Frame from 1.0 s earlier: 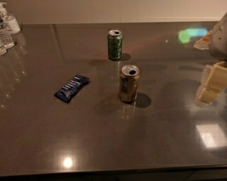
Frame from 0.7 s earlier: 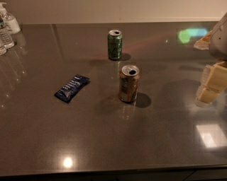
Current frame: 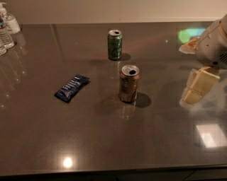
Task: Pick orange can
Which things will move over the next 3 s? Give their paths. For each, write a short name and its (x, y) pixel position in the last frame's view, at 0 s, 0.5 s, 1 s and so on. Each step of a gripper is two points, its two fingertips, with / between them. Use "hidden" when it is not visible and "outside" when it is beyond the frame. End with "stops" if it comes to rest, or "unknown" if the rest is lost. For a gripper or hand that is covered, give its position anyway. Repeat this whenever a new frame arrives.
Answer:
robot gripper: (183, 105)/(180, 49) (164, 103)/(163, 53) (150, 102)/(150, 56) (138, 100)/(141, 57) (132, 96)/(136, 59) (129, 91)/(133, 62) (126, 85)/(131, 64)

